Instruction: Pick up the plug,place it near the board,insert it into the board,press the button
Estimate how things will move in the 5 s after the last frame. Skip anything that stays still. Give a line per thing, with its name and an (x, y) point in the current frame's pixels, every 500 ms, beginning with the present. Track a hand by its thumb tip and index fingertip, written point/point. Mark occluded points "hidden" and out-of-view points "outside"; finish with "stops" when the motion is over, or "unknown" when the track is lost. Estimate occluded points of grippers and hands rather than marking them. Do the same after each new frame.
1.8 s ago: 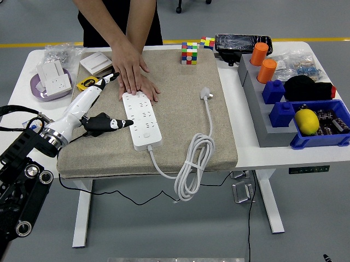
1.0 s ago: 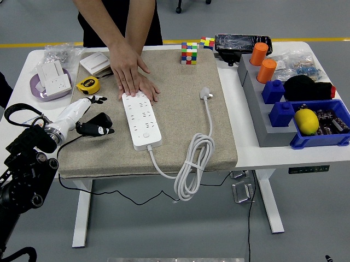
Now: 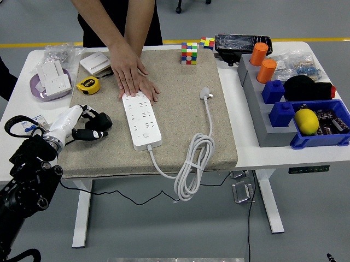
black power adapter plug: (98, 124) (98, 124) (107, 119) (124, 112) (133, 110) (131, 112) (126, 115) (125, 115) stops
left robot hand: (107, 134)/(98, 115) (105, 133)/(95, 118) (113, 129)/(105, 112) (128, 123)/(123, 104) (137, 120)/(133, 101) (134, 123)/(131, 103) (130, 124)/(127, 106) (128, 124)/(125, 106) (128, 124)/(124, 106) stops
human hand on the left: (147, 74)/(137, 92) (147, 74)/(137, 92) (145, 75)/(137, 91) (148, 65)/(143, 79) (150, 59)/(147, 73) (149, 60)/(147, 73) (147, 64)/(143, 77) (146, 71)/(137, 87) (147, 71)/(137, 88) stops

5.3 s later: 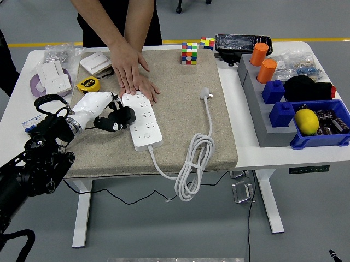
left robot hand: (126, 127)/(122, 108) (126, 127)/(122, 109) (125, 128)/(124, 101) (133, 121)/(127, 88) (133, 114)/(129, 89) (125, 109)/(130, 99) (139, 108)/(130, 104) (151, 109)/(141, 102) (162, 116)/(152, 106) (166, 118)/(155, 106) (178, 126)/(171, 107)

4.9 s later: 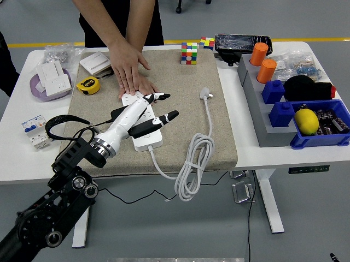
left robot hand: (178, 113)/(170, 96) (177, 177)/(178, 153) (156, 156)/(167, 141) (146, 149)/(156, 132) (142, 149)/(151, 133) (140, 151)/(148, 135) (140, 151)/(149, 135) (141, 153)/(150, 136) (142, 133)/(150, 116) (139, 114)/(144, 101) (133, 90)/(125, 73)

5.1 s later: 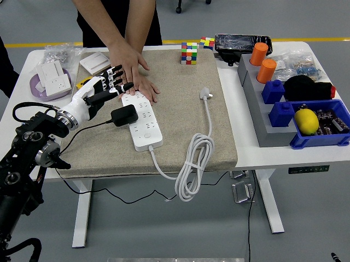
left robot hand: (132, 85)/(121, 67) (135, 106)/(123, 77) (130, 124)/(126, 92) (135, 120)/(131, 83) (150, 134)/(144, 96) (142, 149)/(149, 139) (141, 150)/(149, 135) (142, 147)/(150, 131) (141, 148)/(148, 134) stops

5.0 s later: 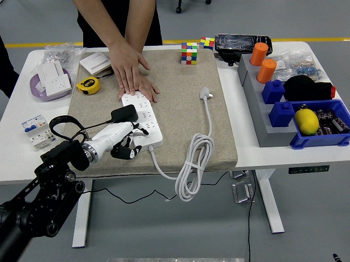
black power adapter plug: (125, 116) (125, 116) (125, 116) (125, 116) (125, 116) (125, 116) (125, 116) (125, 116) (124, 115) (122, 112) (109, 109)
left robot hand: (141, 147)/(148, 134) (141, 148)/(148, 135) (141, 139)/(148, 123) (139, 113)/(142, 93) (138, 111)/(135, 82) (138, 128)/(134, 97) (128, 125)/(127, 105) (126, 125)/(124, 107) (126, 124)/(123, 107) (123, 120)/(120, 104) (110, 116)/(108, 100)

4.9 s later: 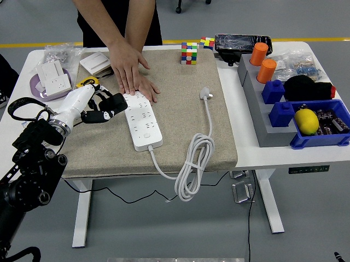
black power adapter plug: (113, 105) (102, 120) (102, 128) stops
left robot hand: (114, 113)/(112, 97) (104, 127)/(101, 111) (104, 118)/(99, 106) (96, 87)/(91, 80) (65, 72)/(80, 77) (57, 79)/(74, 85) (71, 90)/(77, 93) (67, 90)/(72, 94) (63, 89)/(71, 95) (64, 86)/(73, 95) (65, 86)/(74, 94)
right robot hand: (335, 253)/(349, 261) (335, 254)/(349, 261) (335, 255)/(349, 261) (335, 254)/(349, 261) (334, 255)/(348, 261) (329, 254)/(344, 261) (326, 258)/(341, 261) outside outside (325, 259)/(340, 261) (325, 258)/(340, 261)
human hand on the left: (149, 68)/(137, 90) (149, 68)/(137, 90) (149, 68)/(137, 90) (149, 69)/(137, 89) (134, 59)/(126, 75) (83, 14)/(81, 19) (80, 19)/(78, 25) (94, 41)/(94, 45) (99, 39)/(101, 43) (99, 42)/(103, 46) (99, 43)/(103, 46)
human hand on the right: (120, 99)/(148, 103) (120, 99)/(148, 103) (120, 99)/(148, 103) (120, 99)/(148, 103) (119, 99)/(148, 103) (122, 92)/(149, 97) (132, 52)/(146, 61) (136, 18)/(143, 21) (139, 24)/(144, 27) stops

